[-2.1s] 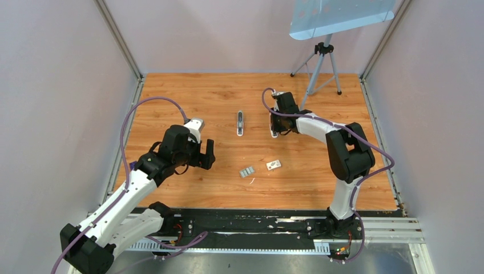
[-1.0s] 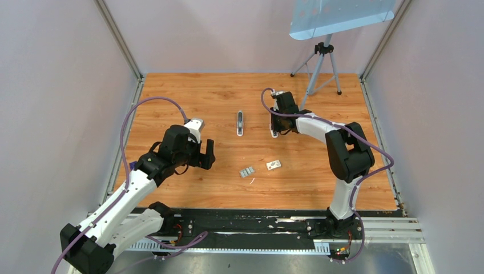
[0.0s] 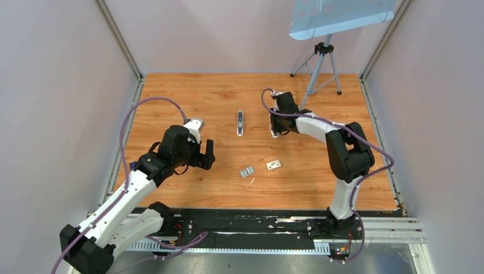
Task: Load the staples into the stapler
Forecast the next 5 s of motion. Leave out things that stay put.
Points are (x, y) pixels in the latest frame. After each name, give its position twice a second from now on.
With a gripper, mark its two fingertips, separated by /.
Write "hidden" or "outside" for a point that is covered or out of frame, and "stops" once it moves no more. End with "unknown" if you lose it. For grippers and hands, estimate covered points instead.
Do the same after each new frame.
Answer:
left gripper: (214, 160)/(212, 142) (214, 160)/(212, 142) (214, 160)/(212, 142) (213, 159)/(211, 141) (212, 159)/(209, 141) (211, 158)/(208, 140) (214, 156)/(209, 137) (228, 149)/(221, 131) (256, 141)/(251, 126) (275, 141)/(274, 128) (276, 141)/(275, 129)
right gripper: (275, 132)/(272, 115) (273, 129)/(271, 111) (273, 127)/(271, 106) (273, 128)/(271, 109) (273, 130)/(271, 112) (274, 133)/(271, 115) (273, 135)/(272, 117) (276, 129)/(280, 111) (282, 113)/(291, 96) (277, 111)/(290, 93) (276, 112)/(287, 94)

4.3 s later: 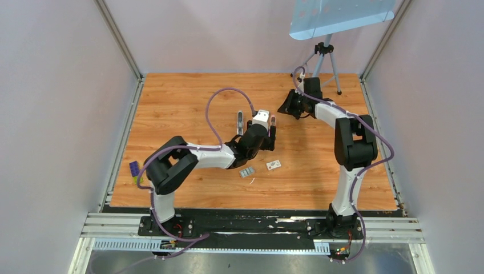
right gripper: (278, 111)/(290, 92) (276, 112)/(288, 93) (275, 113)/(286, 95) (275, 115)/(285, 96) (275, 118)/(285, 99) (276, 126)/(287, 104) (273, 132)/(283, 110) (273, 137)/(283, 113) (281, 121)/(293, 100) (277, 114)/(291, 94) (275, 114)/(288, 94)

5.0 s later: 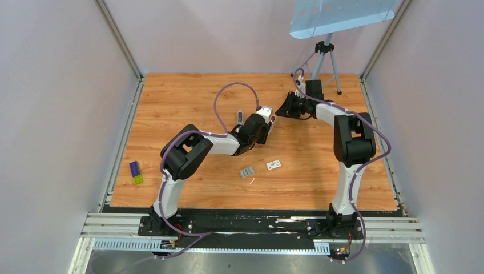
left gripper: (268, 135)/(271, 125) (268, 135)/(271, 125) (268, 136)/(271, 125) (269, 134)/(270, 121) (270, 130)/(267, 114) (266, 130)/(263, 113) stops
right gripper: (275, 114)/(288, 94) (273, 118)/(286, 97) (270, 120)/(282, 98) (270, 124)/(280, 101) (269, 125)/(278, 102) (268, 126)/(276, 103) stops

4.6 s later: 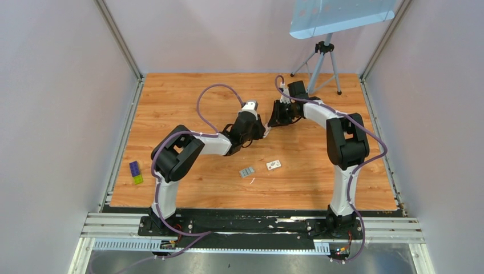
left gripper: (265, 130)/(261, 117) (265, 130)/(260, 115) (264, 130)/(260, 114) (262, 129)/(258, 111) (259, 127)/(255, 108) (247, 135)/(242, 115) (233, 151)/(225, 131) (227, 162)/(217, 142) (229, 168)/(216, 148) (232, 171)/(217, 152) (234, 171)/(218, 152)
right gripper: (268, 126)/(275, 101) (266, 126)/(273, 102) (265, 127)/(271, 103) (264, 127)/(269, 103) (263, 126)/(268, 102) (259, 137)/(260, 113) (255, 155)/(250, 132) (251, 166)/(243, 143) (247, 168)/(238, 147) stops

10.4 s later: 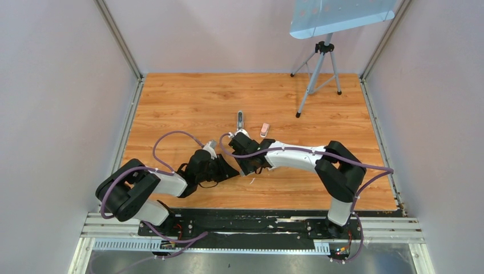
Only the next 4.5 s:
gray tray of staples: (247, 172) (247, 171) (248, 171) (249, 170) (250, 170) (253, 169) (254, 168) stops
left gripper: (240, 173)/(221, 154) (239, 173)/(221, 154) (239, 173)/(221, 154) (239, 173)/(221, 154) (239, 173)/(221, 154) (239, 173)/(221, 154) (241, 172)/(222, 153) (245, 168)/(228, 148) (248, 167)/(233, 148) (251, 167)/(236, 147)
right gripper: (246, 175)/(234, 154) (249, 173)/(235, 154) (247, 175)/(233, 154) (247, 176)/(234, 155) (249, 176)/(235, 155) (252, 172)/(239, 154) (255, 164)/(243, 146) (259, 161)/(250, 141) (260, 161)/(255, 139) (260, 161)/(261, 138)

